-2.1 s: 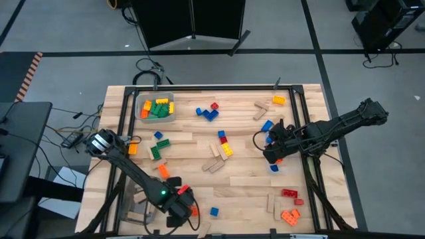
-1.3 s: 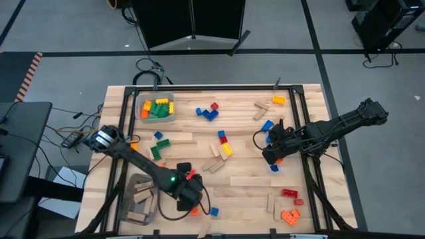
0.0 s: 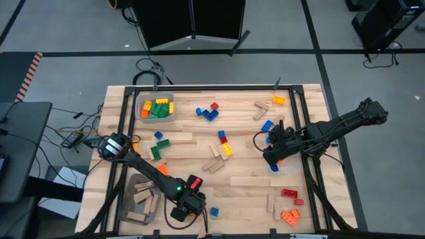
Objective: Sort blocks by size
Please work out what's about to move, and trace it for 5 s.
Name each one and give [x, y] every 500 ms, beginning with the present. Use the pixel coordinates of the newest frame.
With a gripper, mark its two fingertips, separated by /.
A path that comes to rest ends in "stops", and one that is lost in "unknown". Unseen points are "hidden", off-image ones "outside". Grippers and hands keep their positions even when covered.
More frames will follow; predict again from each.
robot's left gripper: [195, 195]/[190, 204] [193, 195]/[191, 199] [185, 182]/[187, 187] [151, 193]/[152, 198] [146, 202]/[147, 209] [145, 197]/[147, 204] [160, 179]/[163, 186] [189, 164]/[190, 171] [188, 154]/[188, 161] [187, 154]/[187, 161] [191, 155]/[192, 162]
robot's right gripper: [264, 151]/[271, 143] [264, 151]/[271, 143] [263, 151]/[270, 143] [262, 151]/[268, 144] [261, 150]/[268, 143] [262, 150]/[269, 143] [268, 153]/[275, 146] [285, 154]/[293, 149] [294, 188]/[304, 183] [306, 204]/[314, 196] [303, 208]/[307, 198]

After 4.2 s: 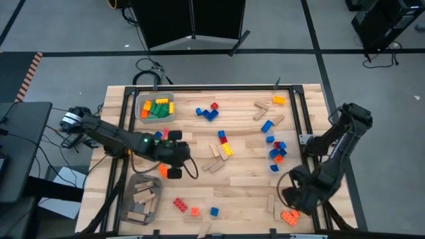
robot's left gripper: [188, 152]/[188, 159] [189, 155]/[190, 161] [193, 155]/[194, 162] [194, 155]/[195, 161] [194, 155]/[195, 161] [198, 155]/[199, 161] [198, 154]/[199, 160] [198, 154]/[199, 160] [198, 154]/[200, 160] [202, 153]/[203, 160] [208, 143]/[210, 149]
robot's right gripper: [298, 196]/[308, 192] [306, 208]/[311, 199] [303, 207]/[305, 197] [299, 209]/[299, 201] [304, 200]/[306, 195] [299, 171]/[302, 168] [289, 166]/[292, 163] [286, 169]/[291, 163] [285, 169]/[291, 162] [281, 159]/[286, 153] [280, 157]/[284, 150]

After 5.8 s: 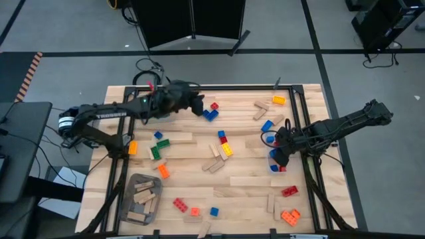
long blue brick: [212, 116] [212, 116] [212, 116] [212, 116] [211, 116] [210, 116] [201, 115] [187, 113] [173, 111] [168, 111] [169, 110]
robot's left gripper: [200, 93]/[205, 96] [207, 89]/[215, 97] [217, 96]/[224, 105] [211, 103]/[219, 110] [210, 110]/[218, 116] [209, 112]/[215, 117] [208, 114]/[212, 117] [192, 90]/[196, 93] [165, 99]/[170, 100] [165, 109]/[174, 109] [169, 100]/[178, 101]
robot's right gripper: [273, 153]/[278, 147] [272, 148]/[277, 143] [271, 142]/[277, 138] stops

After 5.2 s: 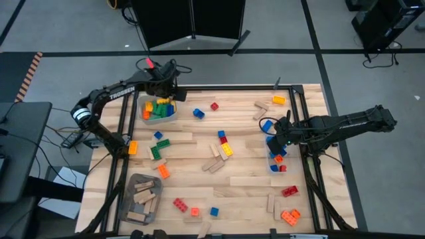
wooden block: [260, 114] [260, 114] hidden hidden hidden hidden hidden hidden [243, 98] [244, 91] [238, 92]
robot's left gripper: [169, 95]/[178, 97] [176, 96]/[185, 101] [180, 98]/[188, 103] [180, 98]/[188, 103] [182, 96]/[190, 101] [183, 94]/[191, 100] [189, 91]/[196, 96] [208, 88]/[215, 95] [222, 86]/[229, 93] [235, 91]/[240, 101] [237, 89]/[242, 99]
robot's right gripper: [270, 141]/[276, 136] [255, 122]/[261, 117] [253, 114]/[257, 106] [257, 120]/[255, 112] [259, 120]/[255, 113] [258, 120]/[256, 117] [249, 116]/[250, 112] [247, 101]/[250, 98] [239, 97]/[243, 93] [242, 89]/[246, 86] [235, 91]/[238, 87]

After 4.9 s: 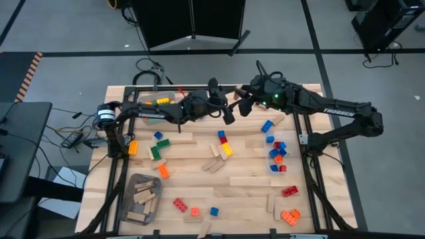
wooden block: [238, 92] [238, 92] [236, 95] [202, 94] [175, 141] hidden hidden hidden hidden [139, 216] [139, 216]
robot's left gripper: [237, 89]/[242, 99] [238, 91]/[240, 95] [236, 97]/[237, 99] [202, 98]/[204, 100] [175, 144]/[177, 146] [143, 188]/[144, 191] [137, 208]/[137, 213] [136, 204]/[137, 212] [150, 189]/[153, 197] [181, 182]/[186, 189] [188, 168]/[193, 175]
robot's right gripper: [236, 91]/[239, 87] [236, 91]/[239, 88] [236, 96]/[244, 87] [250, 104]/[259, 96] [248, 121]/[254, 112] [246, 137]/[251, 126] [247, 143]/[251, 131] [250, 144]/[253, 133] [255, 146]/[258, 136] stops

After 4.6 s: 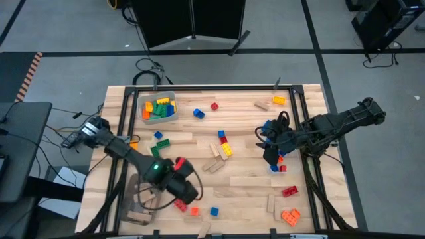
long green brick: [163, 144] hidden hidden hidden [163, 144] [163, 144] [163, 144] [163, 144] [164, 139] [162, 121] [158, 109]
robot's left gripper: [184, 179]/[189, 185] [184, 163]/[189, 169] [166, 141]/[171, 146] [163, 138]/[166, 144] [164, 130]/[167, 140] [171, 128]/[173, 138] [168, 136]/[171, 146] [166, 140]/[168, 149] [167, 140]/[168, 145] [168, 121]/[170, 125] [157, 101]/[162, 104]
robot's right gripper: [256, 145]/[260, 135] [256, 145]/[260, 135] [257, 143]/[261, 134] [256, 134]/[261, 126] [256, 128]/[262, 120] [256, 125]/[262, 117] [256, 121]/[263, 113] stops

